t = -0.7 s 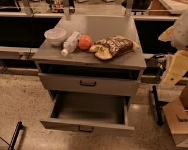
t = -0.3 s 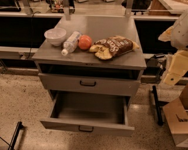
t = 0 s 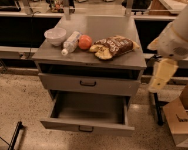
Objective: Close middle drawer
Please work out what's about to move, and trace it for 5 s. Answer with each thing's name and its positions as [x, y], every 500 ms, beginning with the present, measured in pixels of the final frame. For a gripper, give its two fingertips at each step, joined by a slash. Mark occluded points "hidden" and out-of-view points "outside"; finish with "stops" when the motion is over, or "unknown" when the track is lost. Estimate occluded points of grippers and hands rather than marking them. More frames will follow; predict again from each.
robot gripper: [148, 47]/[152, 91] [136, 61]/[139, 102] [127, 73]/[131, 111] [120, 80]/[126, 119] [114, 84]/[121, 124] [110, 99]/[114, 138] [106, 111]/[108, 146] [101, 121]/[101, 145] [98, 132]/[97, 142] [97, 139]/[97, 141] [99, 143]/[99, 144]

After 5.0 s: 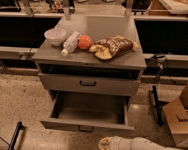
gray drawer with black handle: [88, 113] [88, 113] [88, 113] [89, 110] [89, 107] [89, 106] [90, 104] [90, 101] [90, 98] [91, 95] [91, 94]
robot gripper: [99, 143]/[99, 144] [100, 143]/[100, 144] [101, 141]/[101, 143] [103, 135]/[102, 137] [103, 131]/[102, 133] [102, 128]/[101, 129] [100, 122]/[100, 124] [100, 119]/[100, 120] [101, 114]/[101, 116] [102, 110]/[102, 112] [102, 111]/[102, 112]

